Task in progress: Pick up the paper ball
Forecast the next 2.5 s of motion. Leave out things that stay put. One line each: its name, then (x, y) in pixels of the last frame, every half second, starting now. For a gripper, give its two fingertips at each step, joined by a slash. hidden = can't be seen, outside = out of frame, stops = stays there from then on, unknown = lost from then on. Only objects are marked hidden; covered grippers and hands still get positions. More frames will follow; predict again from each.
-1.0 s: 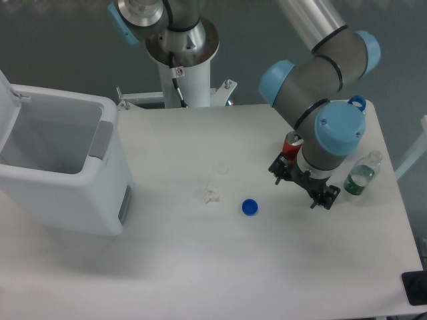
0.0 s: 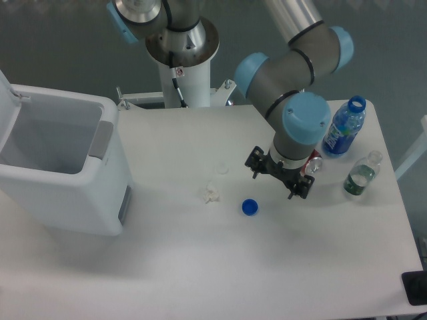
gripper: (290, 195)/(258, 175) (258, 193)/(226, 175) (237, 206)/(207, 187) (229, 205)/(202, 187) (222, 197)/(208, 188) (215, 193)/(215, 193)

